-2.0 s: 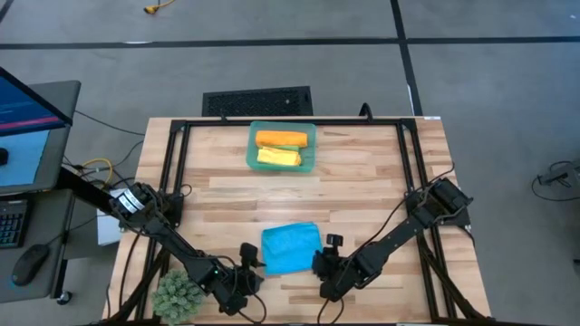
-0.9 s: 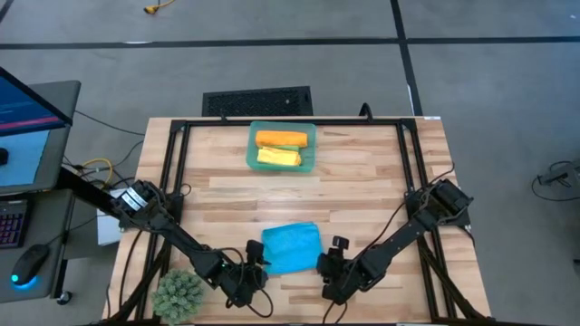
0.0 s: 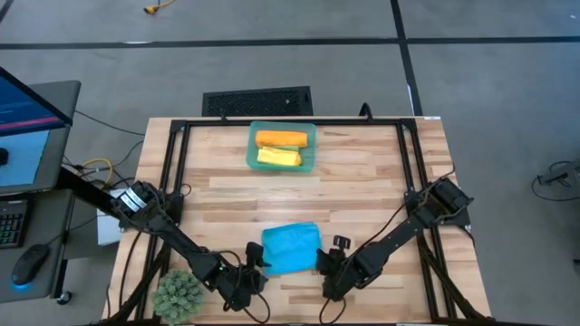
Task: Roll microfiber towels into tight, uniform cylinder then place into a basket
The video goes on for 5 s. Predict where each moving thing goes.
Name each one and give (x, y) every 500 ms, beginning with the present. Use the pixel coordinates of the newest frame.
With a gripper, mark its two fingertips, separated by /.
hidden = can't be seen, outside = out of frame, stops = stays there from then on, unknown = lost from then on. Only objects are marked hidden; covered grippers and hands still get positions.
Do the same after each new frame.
blue microfiber towel: (291, 248) (291, 248) (290, 247) (290, 246) (290, 247) (289, 251) (285, 256) (285, 255) (284, 254) (281, 264) (281, 260)
robot's left gripper: (271, 266)/(268, 278) (272, 266)/(269, 279) (272, 263)/(269, 277) (271, 256)/(270, 269) (269, 259)/(267, 268) (267, 268)/(266, 269) (264, 272)/(264, 272) (263, 270)/(263, 271) (262, 268)/(262, 269) (257, 274)/(257, 275) (252, 262)/(253, 263)
robot's right gripper: (323, 271)/(325, 261) (316, 271)/(317, 261) (317, 267)/(319, 258) (314, 270)/(316, 260) (314, 272)/(316, 263) (303, 281)/(302, 271) (306, 281)/(304, 272) (307, 277)/(306, 268) (304, 275)/(304, 270) (301, 294)/(301, 293) (295, 293)/(295, 293)

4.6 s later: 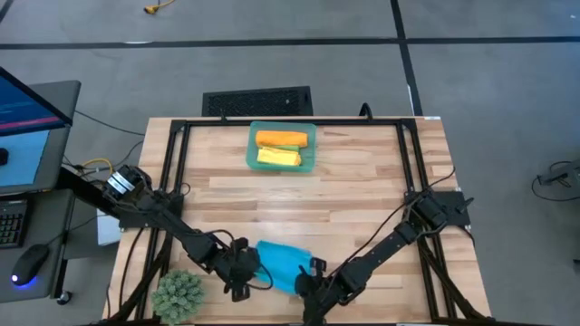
blue microfiber towel: (281, 266) (281, 258) (281, 256) (280, 257) (277, 254) (275, 252) (275, 252) (274, 250) (273, 247) stops
robot's left gripper: (256, 275)/(256, 276) (253, 260)/(253, 261) (253, 256)/(254, 256) (252, 256)/(252, 257) (249, 256)/(250, 256) (250, 255)/(250, 256) (250, 255)/(250, 256) (250, 255)/(251, 255) (251, 252)/(253, 254) (249, 249)/(254, 256) (250, 249)/(254, 259)
robot's right gripper: (300, 294)/(300, 293) (295, 292)/(295, 292) (295, 287)/(295, 286) (296, 289)/(297, 287) (292, 295)/(292, 291) (278, 281)/(278, 277) (281, 280)/(281, 276) (283, 268)/(284, 264) (287, 265)/(287, 261) stops

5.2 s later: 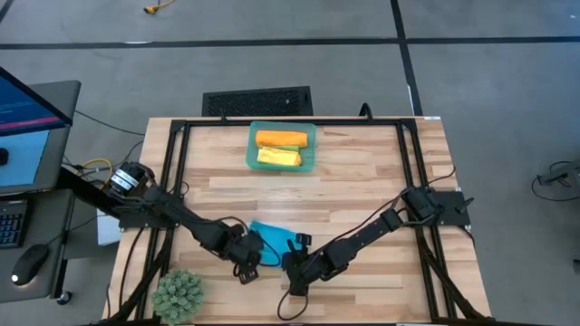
robot's left gripper: (252, 252)/(255, 263) (246, 254)/(249, 266) (250, 270)/(251, 284) (248, 271)/(249, 285) (250, 257)/(251, 269) (247, 244)/(250, 255) (248, 251)/(251, 262) stops
robot's right gripper: (287, 266)/(287, 262) (286, 268)/(287, 264) (286, 267)/(286, 263) (286, 267)/(286, 263) (286, 268)/(287, 264) (287, 269)/(287, 266) (288, 271)/(289, 267) (287, 267)/(288, 257) (290, 291)/(287, 281) (288, 280)/(286, 272) (292, 270)/(292, 262)

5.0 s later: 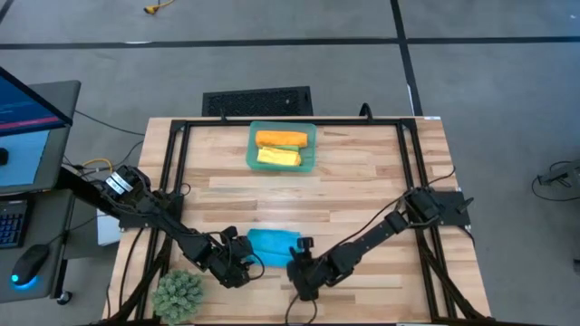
robot's left gripper: (249, 253)/(252, 264) (249, 253)/(252, 264) (249, 253)/(252, 264) (249, 253)/(252, 264) (249, 253)/(252, 264) (249, 253)/(252, 264) (249, 253)/(252, 264) (249, 253)/(252, 264) (250, 252)/(252, 263) (249, 260)/(250, 272) (248, 266)/(248, 280)

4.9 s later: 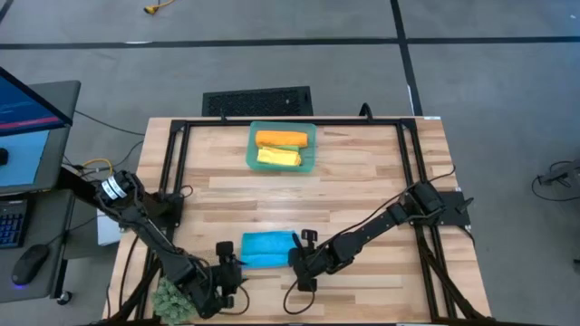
blue microfiber towel: (269, 249) (269, 249) (270, 248) (271, 255) (272, 261) (273, 263) (274, 261) (275, 260) (270, 250) (267, 245) (266, 245)
robot's left gripper: (247, 265)/(247, 278) (250, 265)/(249, 278) (248, 254)/(249, 266) (249, 247)/(249, 257) (248, 257)/(248, 258) (244, 281)/(244, 281) (248, 264)/(248, 264) (249, 264)/(249, 264) (252, 252)/(252, 252) (240, 250)/(241, 250) (241, 250)/(242, 250)
robot's right gripper: (294, 263)/(295, 260) (295, 263)/(295, 261) (295, 265)/(295, 263) (295, 270)/(295, 268) (296, 274)/(295, 273) (294, 294)/(294, 293) (294, 294)/(294, 293) (299, 289)/(299, 288) (296, 286)/(296, 283) (293, 292)/(293, 286) (273, 272)/(272, 267)

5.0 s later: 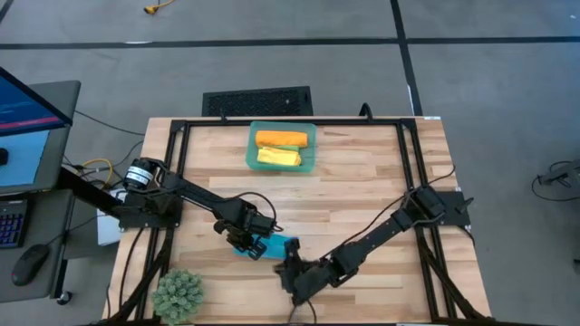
blue microfiber towel: (266, 245) (266, 246) (266, 247) (265, 248) (266, 248) (267, 246) (267, 244) (267, 246) (268, 251) (268, 265) (268, 264)
robot's left gripper: (241, 250)/(242, 250) (241, 250)/(242, 251) (241, 250)/(242, 251) (241, 249)/(243, 252) (239, 247)/(243, 257) (238, 235)/(240, 245) (246, 242)/(244, 254) (246, 238)/(244, 249) (241, 248)/(241, 250) (240, 266)/(240, 267) (240, 266)/(240, 267)
robot's right gripper: (273, 272)/(272, 267) (279, 255)/(279, 251) (283, 262)/(283, 258) (283, 264)/(283, 260) (284, 264)/(285, 260) (285, 265)/(285, 261) (285, 265)/(285, 261) (285, 265)/(285, 261) (286, 272)/(286, 267) (286, 288)/(285, 279) (280, 296)/(277, 282)

